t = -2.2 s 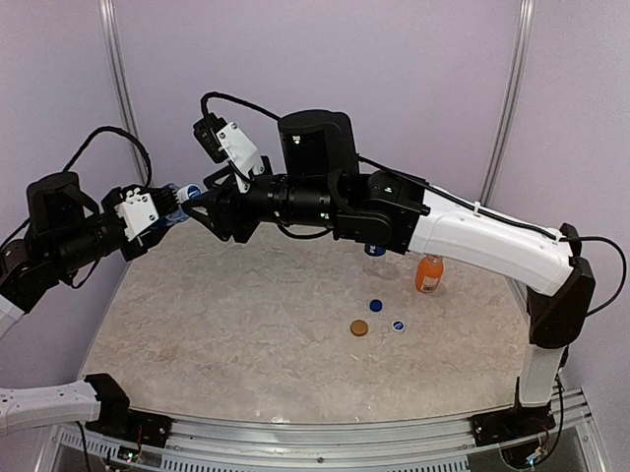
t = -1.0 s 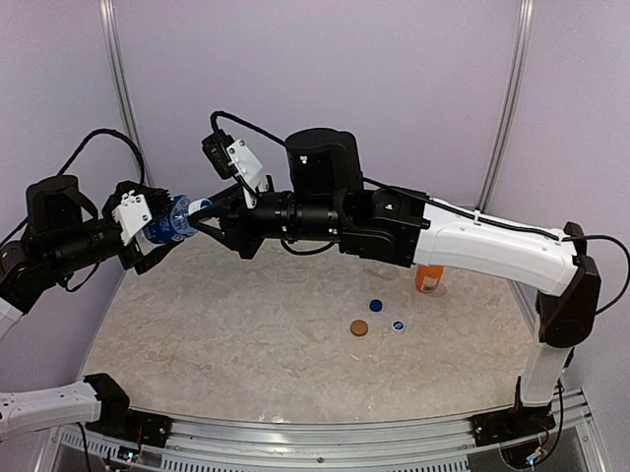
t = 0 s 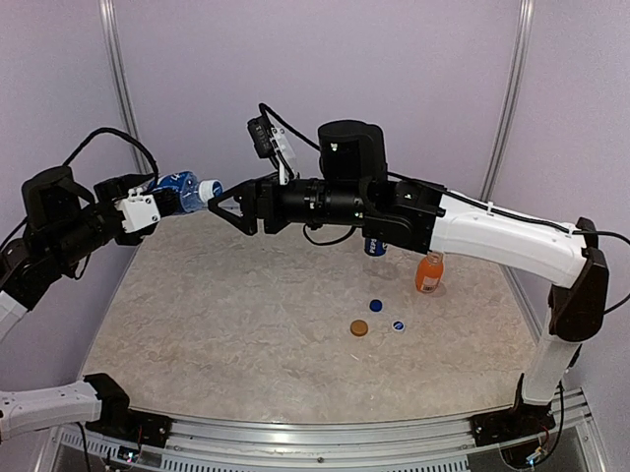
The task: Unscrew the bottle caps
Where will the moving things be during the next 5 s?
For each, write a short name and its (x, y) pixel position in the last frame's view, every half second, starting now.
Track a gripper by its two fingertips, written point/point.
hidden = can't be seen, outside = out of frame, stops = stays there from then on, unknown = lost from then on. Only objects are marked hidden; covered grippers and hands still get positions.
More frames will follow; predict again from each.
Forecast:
Pocari Sweat bottle with blue label: (160, 196) (163, 201) (156, 221) (144, 256) (134, 287) (147, 284) (159, 257) (165, 235) (164, 233) (157, 247) (145, 301)
white and blue bottle cap: (211, 191) (217, 197) hidden hidden hidden (198, 281) (205, 250) (212, 225) (212, 223) (203, 239) (188, 308)
robot's left gripper: (155, 175)/(165, 203) (159, 177)/(168, 204) (159, 177)/(167, 204) (158, 192)/(165, 220) (152, 279)/(148, 309) (153, 284)/(149, 313) (167, 241)/(171, 268) (163, 222)/(171, 249) (163, 220)/(171, 246) (158, 230)/(164, 257) (154, 294)/(149, 324)
robot's right gripper: (210, 206)/(233, 197) (208, 194)/(225, 190) (210, 200)/(224, 197) (207, 214)/(215, 210) (184, 301)/(183, 281) (191, 307)/(183, 281) (201, 271)/(227, 207) (208, 219)/(233, 203) (208, 224)/(218, 220) (203, 234)/(211, 227) (189, 323)/(186, 303)

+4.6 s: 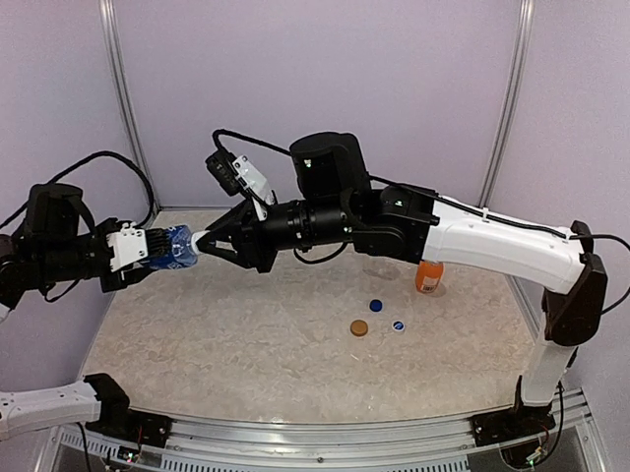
Pocari Sweat bottle with blue label: (156, 250) (144, 309) (145, 311) (155, 286) (168, 239) (168, 232) (169, 231) (165, 253) (170, 310) (171, 312) (168, 298)
white and blue bottle cap: (202, 242) (185, 319) (192, 321) (200, 284) (214, 232) (215, 227) (217, 227) (212, 250) (218, 319) (218, 319) (215, 300)
robot's left gripper: (156, 240)/(160, 267) (155, 295)/(150, 325) (159, 298)/(152, 327) (160, 281)/(158, 310) (160, 226)/(167, 252) (159, 218)/(166, 243) (160, 217)/(166, 242) (162, 228)/(167, 253) (176, 298)/(172, 325) (178, 301)/(174, 327) (164, 298)/(163, 323)
robot's right gripper: (199, 247)/(206, 238) (191, 329)/(187, 311) (197, 329)/(190, 315) (202, 319)/(205, 247) (215, 200)/(248, 182) (212, 224)/(227, 221) (210, 230)/(223, 228) (211, 242)/(219, 237) (226, 324)/(224, 307) (229, 322)/(223, 309) (227, 323)/(222, 262)

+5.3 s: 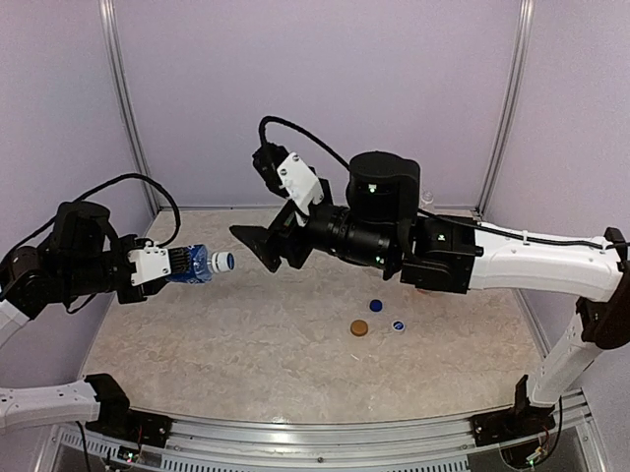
Pocari Sweat bottle with blue label: (175, 265) (177, 251) (177, 251) (177, 251) (169, 300) (171, 295) (172, 289) (162, 286) (153, 284) (150, 287) (154, 295)
white and blue bottle cap: (223, 262) (224, 247) (224, 247) (224, 247) hidden hidden hidden hidden hidden (367, 359) (367, 359)
robot's left gripper: (167, 253)/(171, 277) (165, 237)/(170, 260) (166, 237)/(171, 260) (166, 237)/(171, 260) (170, 290)/(169, 314) (169, 320)/(166, 342) (181, 296)/(187, 314) (181, 287)/(188, 302) (167, 285)/(174, 297) (171, 294)/(175, 308) (176, 302)/(176, 317)
robot's right gripper: (230, 234)/(265, 190) (218, 243)/(250, 234) (222, 251)/(230, 250) (220, 250)/(226, 249) (218, 315)/(221, 299) (263, 311)/(261, 298) (353, 294)/(363, 288) (374, 359)/(384, 356) (353, 360)/(381, 351) (245, 298)/(278, 272) (114, 244)/(138, 201)

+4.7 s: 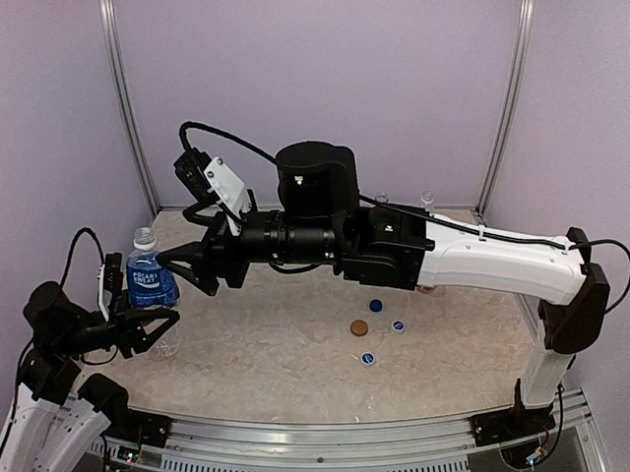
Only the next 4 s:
Pocari Sweat bottle with blue label: (154, 293) (154, 296) (155, 297) (195, 294) (272, 275) (342, 257) (347, 265) stops
robot's left gripper: (174, 299)/(176, 313) (176, 302)/(176, 317) (177, 304)/(177, 318) (176, 295)/(178, 326) (167, 287)/(172, 318) (166, 285)/(172, 315) (165, 284)/(172, 313) (138, 266)/(161, 277) (101, 266)/(134, 260)
robot's right gripper: (160, 260)/(186, 217) (117, 259)/(138, 222) (133, 253)/(148, 232) (150, 256)/(156, 248) (295, 228)/(306, 222) (334, 232)/(345, 228) (329, 244)/(361, 233) (335, 220)/(378, 207) (480, 222)/(519, 236)

